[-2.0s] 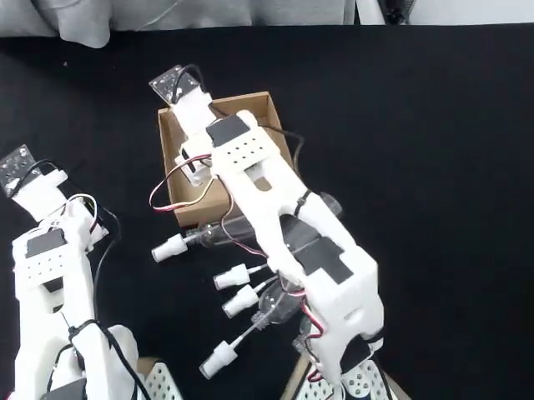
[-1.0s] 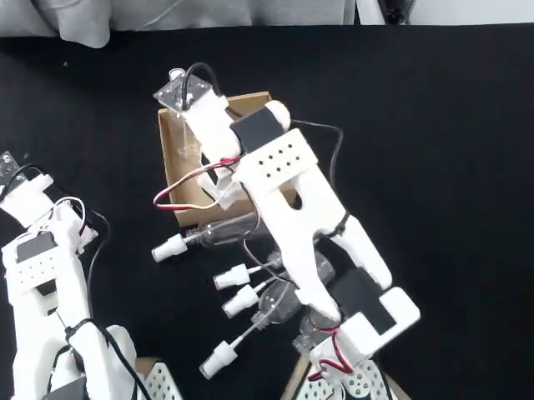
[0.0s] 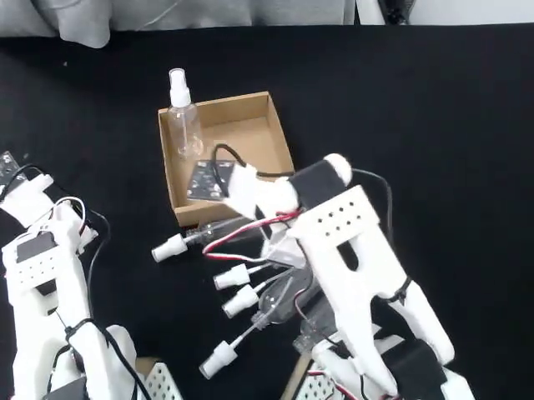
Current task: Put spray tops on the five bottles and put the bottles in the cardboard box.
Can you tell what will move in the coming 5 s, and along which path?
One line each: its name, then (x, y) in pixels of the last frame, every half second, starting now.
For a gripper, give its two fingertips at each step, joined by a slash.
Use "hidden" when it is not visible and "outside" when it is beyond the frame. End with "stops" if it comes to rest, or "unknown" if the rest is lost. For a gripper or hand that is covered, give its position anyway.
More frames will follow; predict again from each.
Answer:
clear plastic bottle: hidden (307, 231) (307, 231) (308, 232) (309, 234) (316, 234) (329, 230) (347, 230) (356, 230) (356, 229) (357, 223)
left gripper: (73, 228)/(88, 218) (74, 228)/(89, 218) (74, 228)/(89, 218) (74, 228)/(89, 218) (76, 228)/(91, 218) (79, 228)/(94, 218) (81, 229)/(96, 219) (82, 230)/(97, 220) (90, 233)/(106, 221) (104, 237)/(122, 223) (112, 239)/(132, 223)
right gripper: (275, 246)/(299, 207) (291, 256)/(312, 211) (304, 258)/(318, 208) (313, 256)/(321, 202) (319, 253)/(320, 204) (324, 250)/(320, 211) (334, 246)/(328, 211) (348, 247)/(346, 212) (352, 245)/(359, 213) (345, 241)/(364, 213) (343, 232)/(368, 210)

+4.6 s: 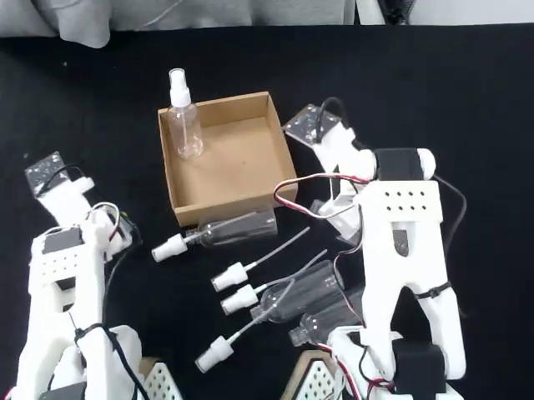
clear plastic bottle: (356, 229) (357, 222) (357, 214) (360, 215) (362, 219) stops
white spray top: (185, 242) (185, 242) (185, 242) (185, 242) (185, 242) (185, 242) (187, 244) (188, 245) (187, 251) (188, 262) (163, 255)
clear plastic bottle: (235, 228) (235, 228) (235, 228) (235, 228) (235, 228) (235, 228) (241, 226) (250, 226) (252, 240) (251, 262) (249, 260)
white spray top: (244, 268) (244, 268) (244, 268) (244, 268) (244, 268) (244, 268) (244, 268) (244, 268) (244, 277) (243, 291) (243, 290)
white spray top: (255, 292) (255, 292) (255, 292) (255, 292) (255, 292) (255, 292) (255, 292) (255, 292) (256, 296) (258, 302) (258, 302)
left gripper: (107, 238)/(125, 223) (114, 239)/(133, 223) (120, 240)/(141, 222) (139, 245)/(160, 222) (159, 252)/(176, 224) (159, 257)/(172, 227) (162, 258)/(167, 236) (162, 257)/(161, 240) (160, 256)/(161, 241) (160, 257)/(165, 242) (135, 252)/(140, 238)
right gripper: (344, 240)/(365, 212) (343, 230)/(368, 209) (342, 220)/(372, 206) (345, 220)/(375, 209) (346, 223)/(378, 213) stops

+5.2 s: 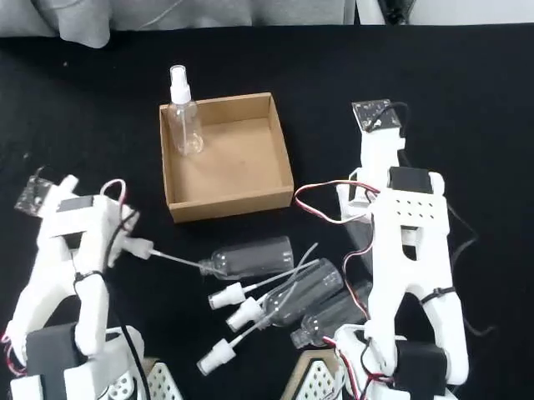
clear plastic bottle: (362, 223) (364, 220) (362, 214) (343, 194) (313, 176) (284, 158) (268, 173) (253, 185) stops
white spray top: (153, 252) (117, 235) (86, 216) (69, 193) (54, 164) (38, 136) (69, 143) (93, 151) (115, 165) (122, 172) (122, 173)
clear plastic bottle: (249, 258) (247, 250) (246, 243) stops
left gripper: (125, 250)/(129, 237) (89, 236)/(91, 223) (57, 220)/(58, 208) (40, 197)/(41, 185) (23, 173)/(22, 162) (6, 148)/(4, 138) (28, 146)/(26, 136) (48, 148)/(46, 137) (73, 157)/(70, 147) (81, 162)/(79, 152) (81, 162)/(79, 152)
right gripper: (346, 227)/(378, 217) (347, 222)/(379, 212) (342, 210)/(375, 200) (312, 178)/(350, 165) (281, 165)/(322, 147) (249, 152)/(295, 130) (236, 171)/(278, 146) (224, 187)/(263, 158) stops

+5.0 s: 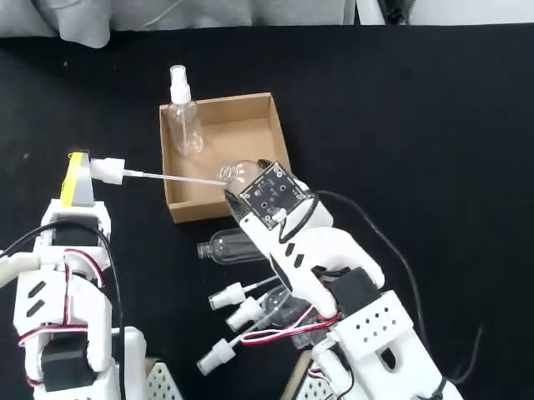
clear plastic bottle: (253, 187) (253, 187) (249, 192) (246, 197) (243, 201) (241, 203) (241, 204) (241, 204) (241, 204) (242, 205) (245, 201)
white spray top: (122, 173) (106, 167) (123, 171) (140, 176) (155, 180) (182, 189) (190, 192) (200, 194) (209, 196) (211, 196) (213, 190)
left gripper: (81, 162)/(79, 152) (64, 161)/(61, 151) (83, 163)/(81, 153) (101, 164)/(100, 154) (118, 166)/(118, 156) (146, 169)/(149, 161) (155, 171)/(159, 162) (165, 172)/(172, 166) (167, 174)/(189, 161) (151, 174)/(178, 153) (135, 173)/(159, 148)
right gripper: (224, 189)/(259, 159) (224, 189)/(259, 159) (220, 195)/(255, 165) (217, 201)/(250, 170) (214, 206)/(246, 174) (214, 209)/(245, 177) (214, 210)/(244, 178) (214, 211)/(244, 178) (214, 211)/(245, 179) (213, 211)/(246, 181) (213, 206)/(248, 177)

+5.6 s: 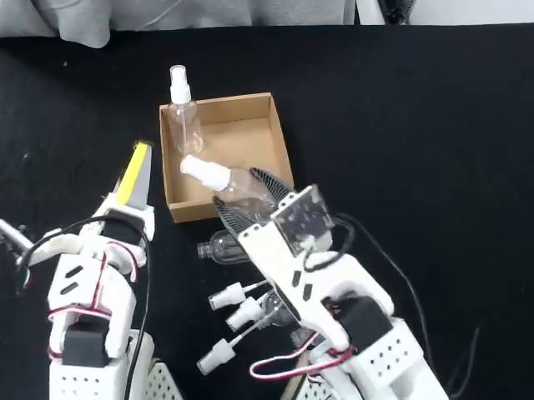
clear plastic bottle: (249, 194) (248, 197) (247, 200) (247, 200) (246, 200) (246, 199) (247, 198) (240, 202) (235, 202) (234, 202) (229, 184)
white spray top: (217, 178) (217, 184) (216, 189) (216, 190) (217, 189) (217, 189) (220, 191) (229, 202) (226, 207) (224, 206) (224, 189)
left gripper: (124, 173)/(144, 143) (144, 171)/(169, 148) (164, 170)/(194, 154) (171, 170)/(202, 158) (174, 171)/(207, 161) (176, 171)/(212, 164) (178, 170)/(215, 166) (180, 171)/(219, 168) (169, 173)/(207, 162) (135, 167)/(170, 154) (86, 177)/(115, 152)
right gripper: (213, 197)/(250, 168) (211, 201)/(248, 172) (210, 205)/(246, 175) (210, 206)/(246, 175) (211, 206)/(247, 175) (212, 206)/(248, 174) (213, 206)/(248, 175) (212, 215)/(245, 182) (210, 217)/(243, 183) (209, 216)/(243, 182) (206, 198)/(243, 165)

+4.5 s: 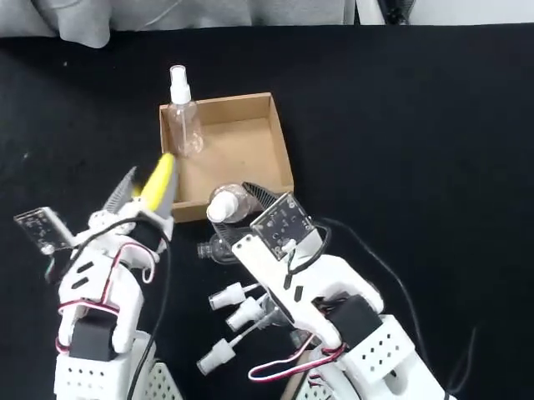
clear plastic bottle: (234, 202) (229, 184) (216, 170) (204, 155) (193, 145) (188, 145) (185, 148) (183, 150) (183, 148) stops
white spray top: (224, 206) (224, 189) (208, 169) (193, 150) (182, 135) (177, 134) (173, 136) (171, 138) (172, 135) (175, 132) (181, 129)
left gripper: (135, 167)/(170, 154) (86, 177)/(115, 152) (72, 184)/(97, 156) (57, 192)/(79, 161) stops
right gripper: (209, 216)/(243, 182) (206, 198)/(243, 165) (192, 179)/(230, 151) (178, 160)/(216, 137) (167, 148)/(205, 128) (162, 149)/(201, 130) (161, 152)/(199, 133) (159, 154)/(198, 135) (160, 152)/(200, 132) (162, 150)/(204, 129) (164, 148)/(208, 127)

